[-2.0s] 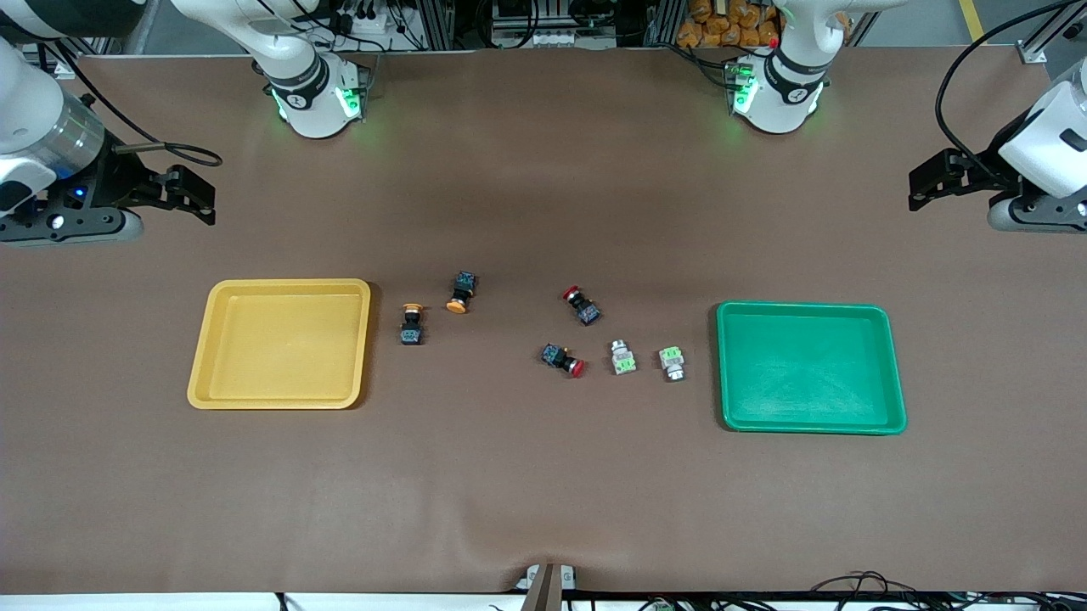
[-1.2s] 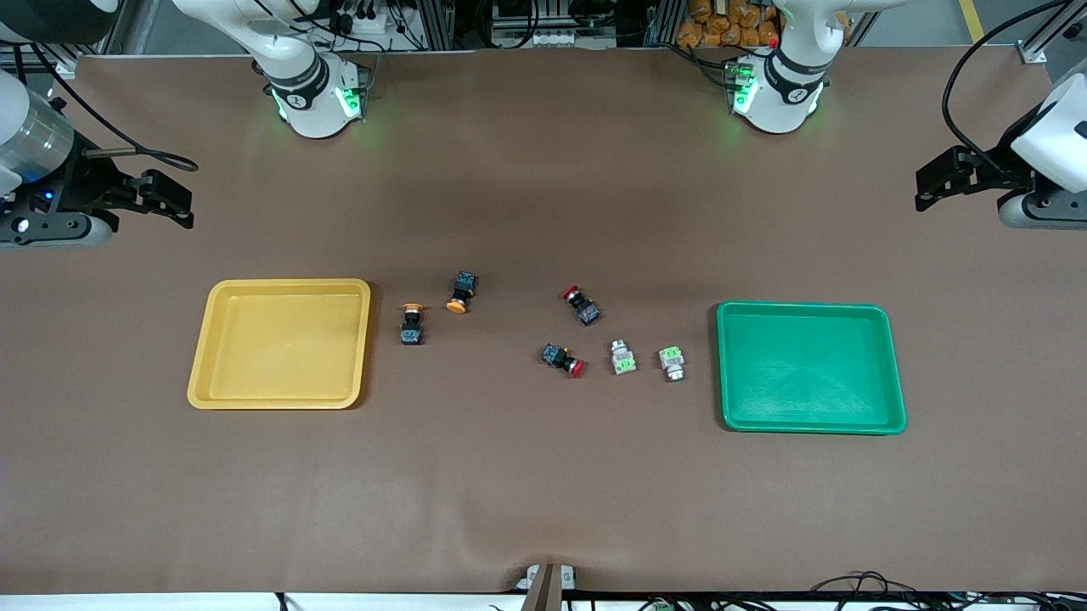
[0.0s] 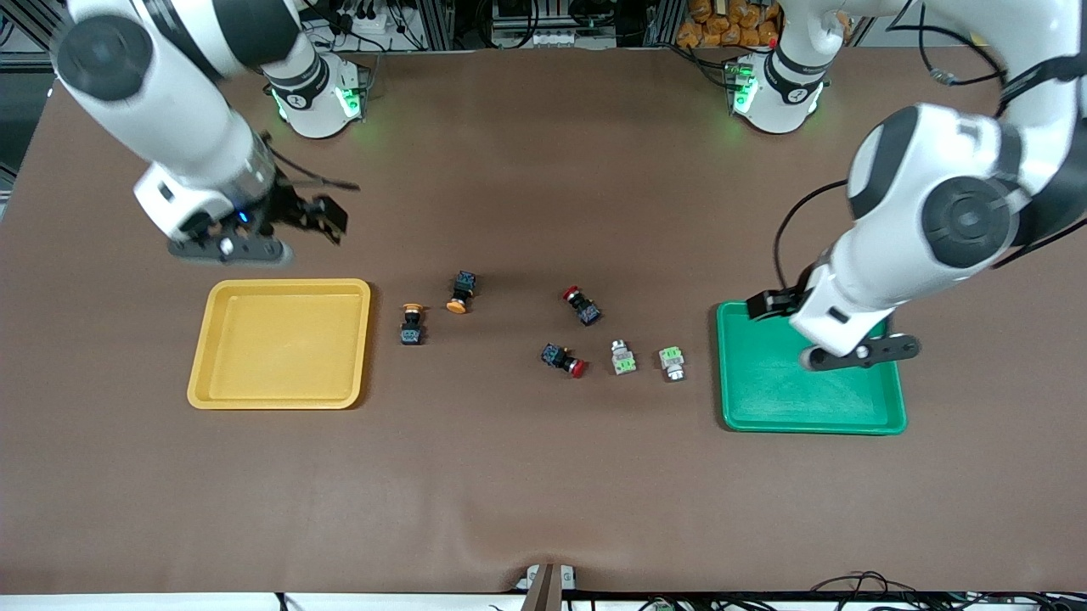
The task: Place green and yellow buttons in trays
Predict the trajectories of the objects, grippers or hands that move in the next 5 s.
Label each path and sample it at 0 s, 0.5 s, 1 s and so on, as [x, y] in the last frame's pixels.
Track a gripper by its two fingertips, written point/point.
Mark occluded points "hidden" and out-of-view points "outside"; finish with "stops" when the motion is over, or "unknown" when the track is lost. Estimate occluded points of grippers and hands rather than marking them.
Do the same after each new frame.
yellow push button with black body: [411, 324] [411, 324] [411, 324] [411, 324] [411, 324] [411, 324] [411, 324] [411, 324] [411, 324] [369, 323] [299, 319]
robot's left gripper: [759, 316]/[819, 307] [714, 344]/[767, 334] [672, 363]/[720, 351] [660, 370]/[704, 356] [655, 364]/[697, 349] [661, 361]/[692, 350] [666, 366]/[684, 359] [732, 377]/[753, 366] [805, 367]/[828, 357] [853, 354]/[875, 347] [831, 357]/[866, 349]
robot's right gripper: [273, 236]/[335, 238] [342, 309]/[394, 310] [365, 312]/[413, 311] [374, 317]/[419, 315] [384, 330]/[427, 328] [388, 333]/[430, 331] [389, 333]/[430, 331] [402, 335]/[421, 333] [399, 334]/[418, 332] [366, 333]/[387, 332] [288, 330]/[309, 327]

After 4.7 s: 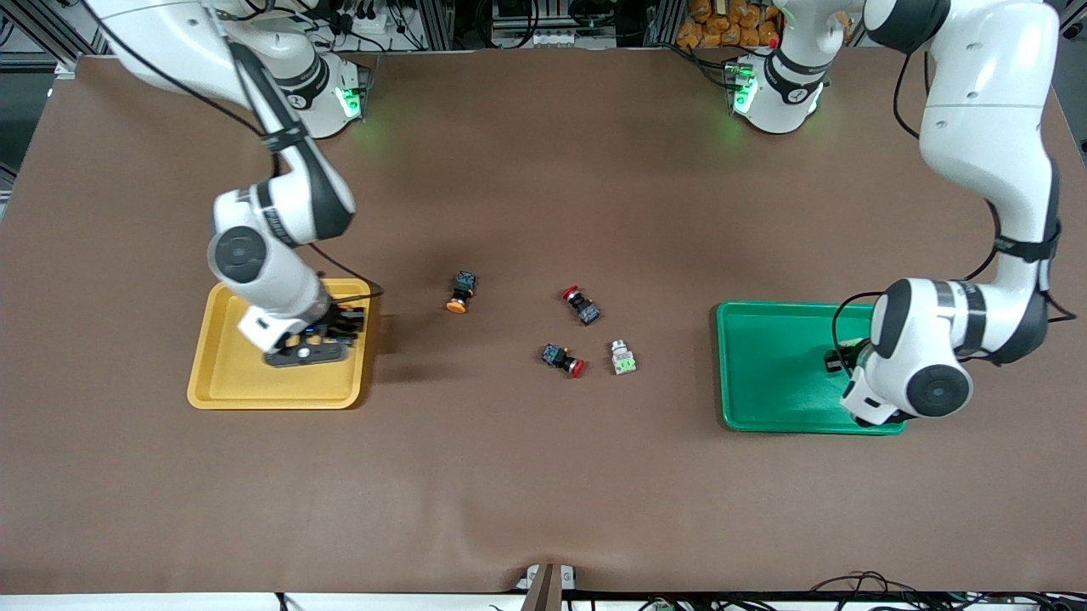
yellow push button with black body: [343, 324] [267, 315] [253, 321] [258, 334] [260, 343] stops
green and white button: [623, 356] [623, 356] [623, 356] [623, 356] hidden hidden hidden hidden hidden [827, 336] [804, 355]
robot's left gripper: [841, 352]/[865, 346] [819, 366]/[869, 356] [748, 365]/[799, 352] [660, 349]/[709, 331] [612, 376]/[656, 358] [606, 374]/[647, 358] [614, 371]/[633, 364] [637, 370]/[656, 361] [766, 348]/[788, 334] [822, 354]/[845, 344] [776, 386]/[799, 377]
robot's right gripper: [335, 336]/[355, 334] [256, 324]/[277, 320] [246, 336]/[265, 329] [250, 348]/[269, 341] [253, 356]/[273, 347] [240, 359]/[278, 341] [223, 342]/[264, 322] [337, 315]/[381, 308] [401, 292]/[443, 290] [445, 269]/[485, 269] [448, 277]/[487, 277]

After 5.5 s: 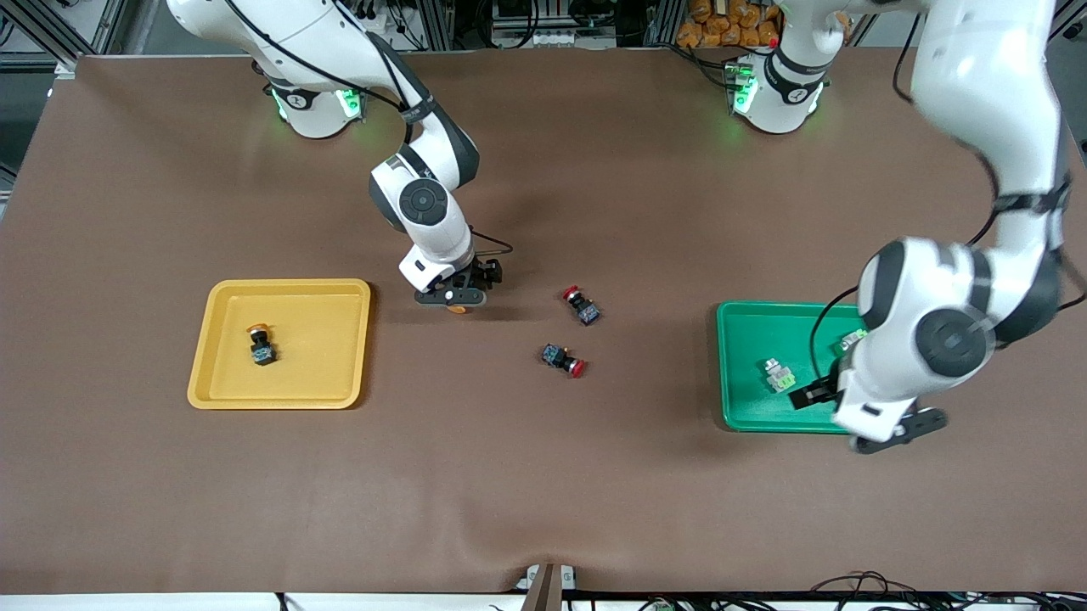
yellow push button with black body: [462, 292] [467, 293] [443, 291] [382, 298] [327, 309] [315, 316] [320, 321] [325, 327] stops
robot's left gripper: [803, 400]/[853, 381] [835, 339]/[898, 324] [864, 253]/[933, 248] [928, 194]/[1004, 201] [950, 172]/[1028, 182] [937, 172]/[1015, 183] [936, 175]/[1013, 182] [947, 181]/[1025, 187] [943, 190]/[1021, 197] stops
robot's right gripper: [450, 285]/[488, 285] [459, 291]/[482, 290] [444, 296]/[463, 295] [383, 300]/[404, 297] [304, 320]/[325, 313] [322, 334]/[340, 327] [319, 335]/[343, 326] [309, 337]/[349, 321] stops

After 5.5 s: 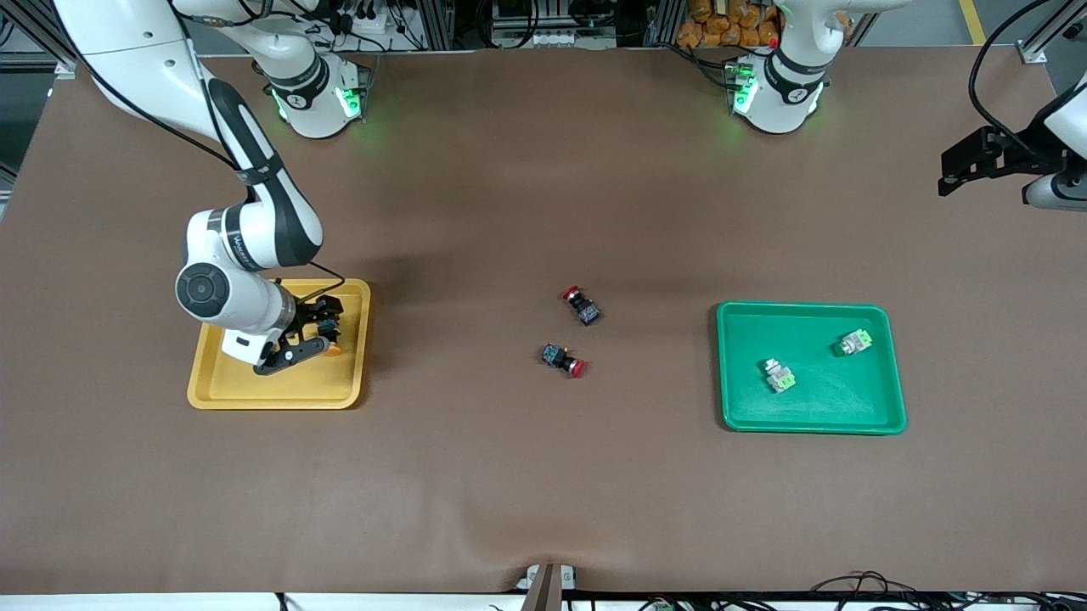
robot's right gripper: [292, 333]/[333, 315] [289, 329]/[331, 312] [289, 329]/[331, 312] [289, 329]/[331, 312] [281, 322]/[324, 304] [279, 321]/[321, 303] [279, 321]/[321, 303] [279, 321]/[321, 303] [261, 319]/[306, 301] [185, 296]/[243, 275] [195, 304]/[251, 284]

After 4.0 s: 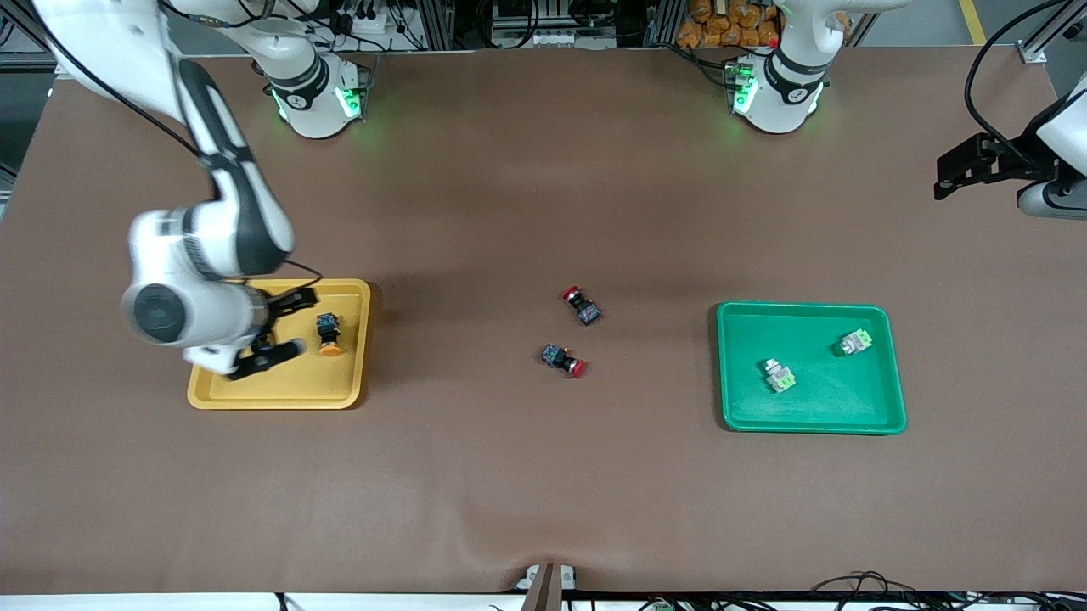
robot's right gripper: [260, 320]/[305, 301] [185, 296]/[244, 275] [195, 304]/[251, 284] [195, 305]/[251, 284] [193, 313]/[249, 293] [175, 304]/[233, 285] [164, 285]/[224, 265] [151, 280]/[211, 261] [131, 266]/[195, 246] [117, 250]/[184, 230] [115, 254]/[182, 236]

